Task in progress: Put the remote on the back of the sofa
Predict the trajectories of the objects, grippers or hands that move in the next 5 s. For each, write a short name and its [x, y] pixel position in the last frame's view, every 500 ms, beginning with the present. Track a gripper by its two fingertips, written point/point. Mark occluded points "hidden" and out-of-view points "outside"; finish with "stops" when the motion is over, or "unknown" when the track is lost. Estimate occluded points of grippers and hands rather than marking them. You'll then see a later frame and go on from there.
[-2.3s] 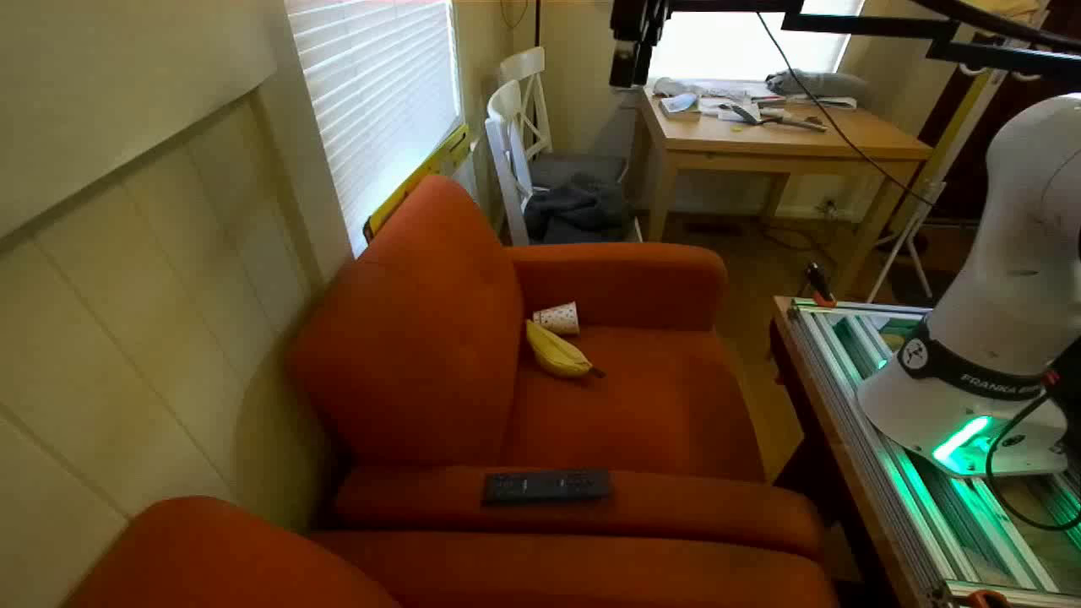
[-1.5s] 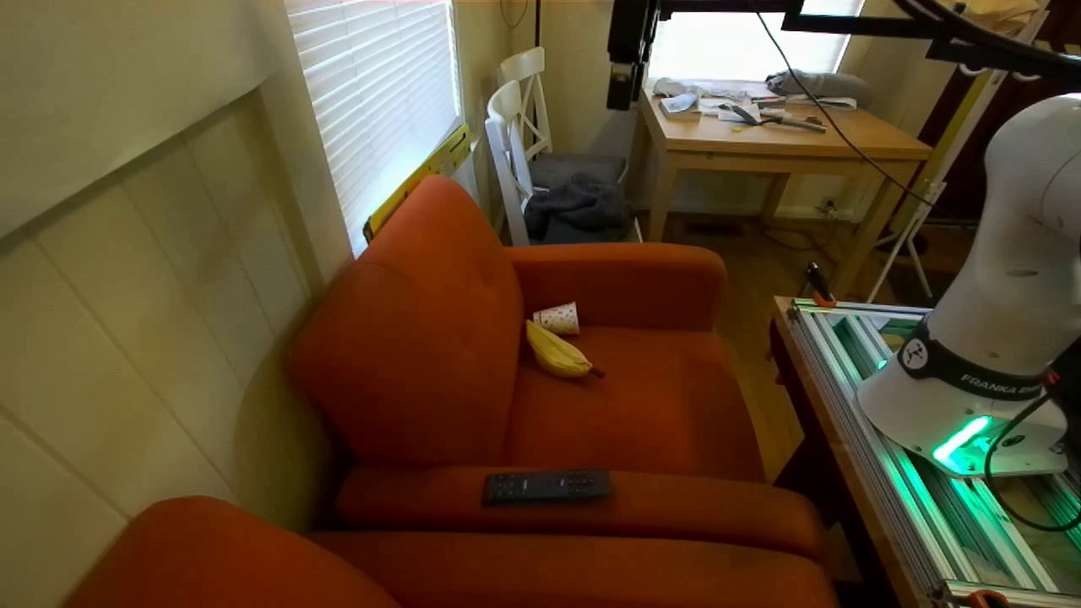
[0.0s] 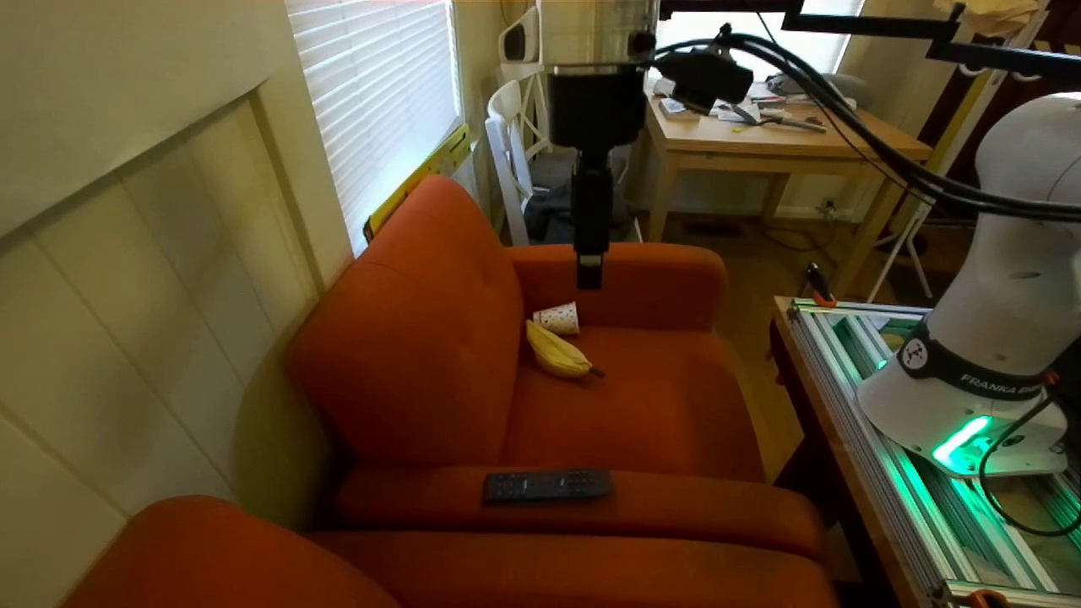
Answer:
gripper: [587, 245]/[586, 283] [564, 312]/[560, 357] [561, 363]/[558, 413] [563, 383]/[561, 433] [557, 413]/[557, 467] [555, 444]/[552, 500] [568, 454]/[562, 509] [573, 440]/[565, 490] [577, 444]/[571, 495] [583, 451]/[579, 497] [585, 463]/[583, 491]

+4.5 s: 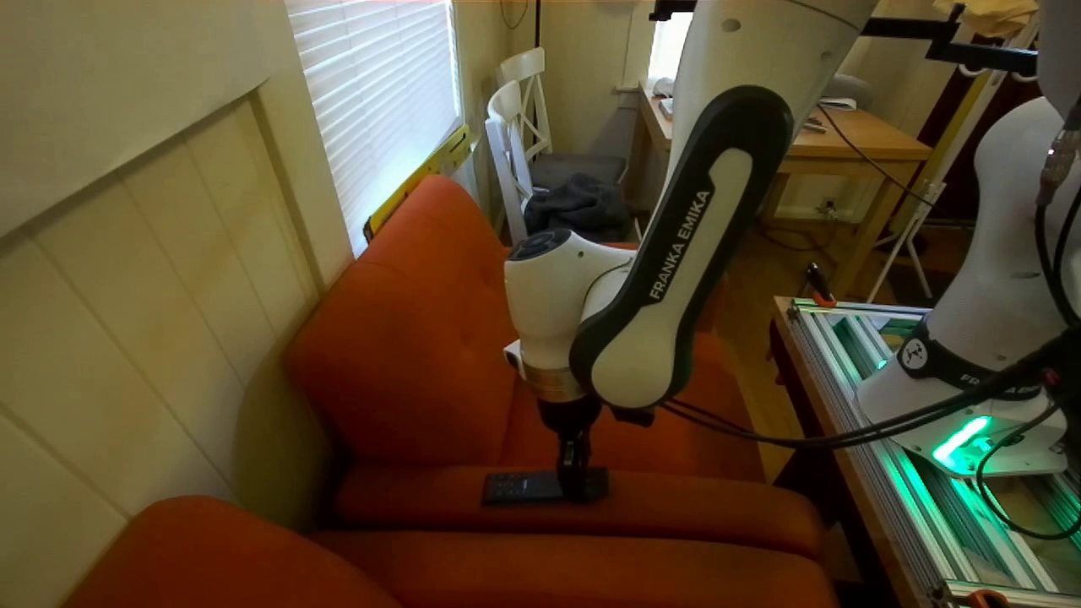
black remote control: [546, 486] [546, 483] [546, 480] [547, 481] [546, 483] [525, 461] [503, 419] [486, 380] [481, 374] [464, 355] [439, 327]
gripper: [583, 452]/[580, 496] [585, 462]/[583, 491] [579, 445]/[574, 495] [558, 454]/[554, 493] [556, 465]/[554, 492] [538, 450]/[536, 477] [514, 402]/[510, 429] [498, 363]/[488, 387] [497, 361]/[485, 384] [488, 341]/[468, 359] [463, 311]/[433, 319]

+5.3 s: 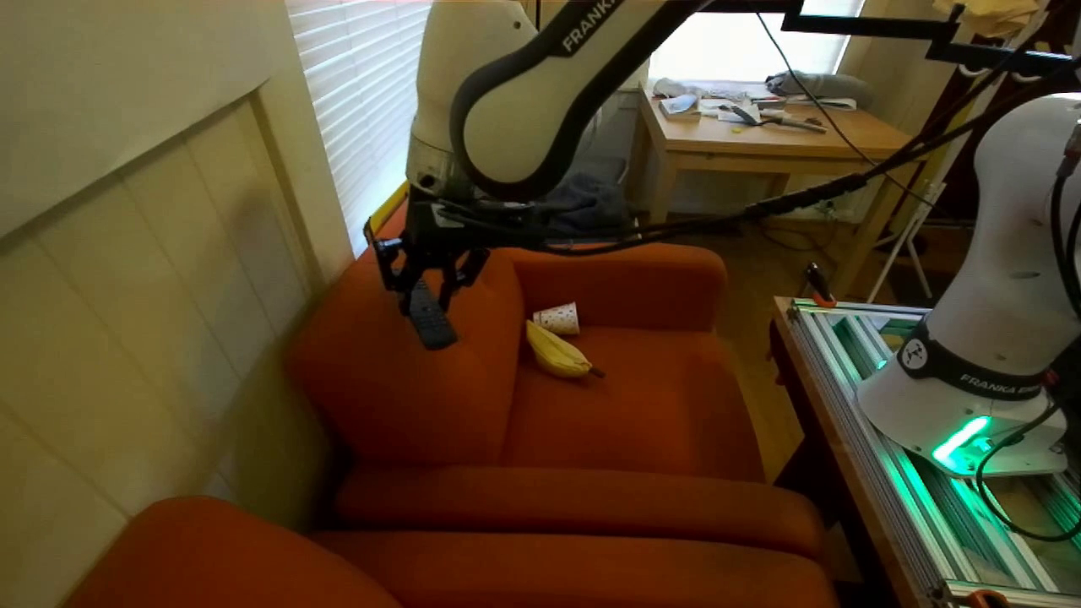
black remote control: [426, 312] [420, 309] [404, 293] [377, 285] [360, 282] [345, 280] [339, 282] stops
gripper: [442, 307]/[408, 310] [436, 308]/[401, 310] [426, 298]/[391, 291] [394, 292]/[361, 280] [371, 288]/[338, 276] [365, 288]/[333, 276] [360, 287]/[328, 275] [368, 286]/[314, 266] [369, 285]/[309, 262] [366, 279]/[305, 254] [394, 279]/[331, 259]

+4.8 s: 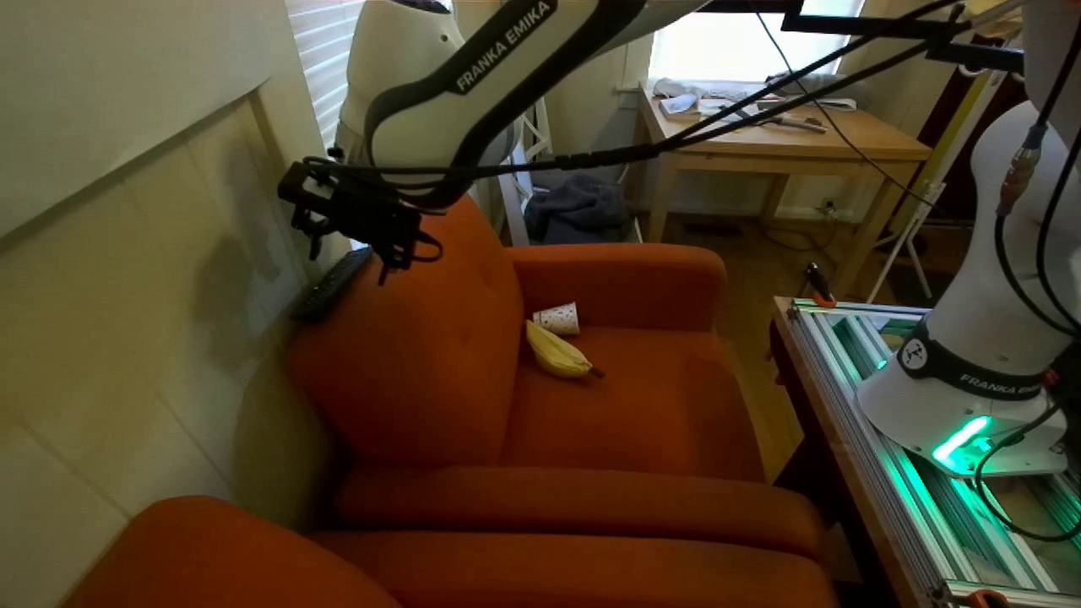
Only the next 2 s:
gripper: [380, 279]/[319, 256] [413, 273]/[349, 256] [448, 265]/[383, 262] [479, 259]/[423, 272] [494, 257]/[451, 283]

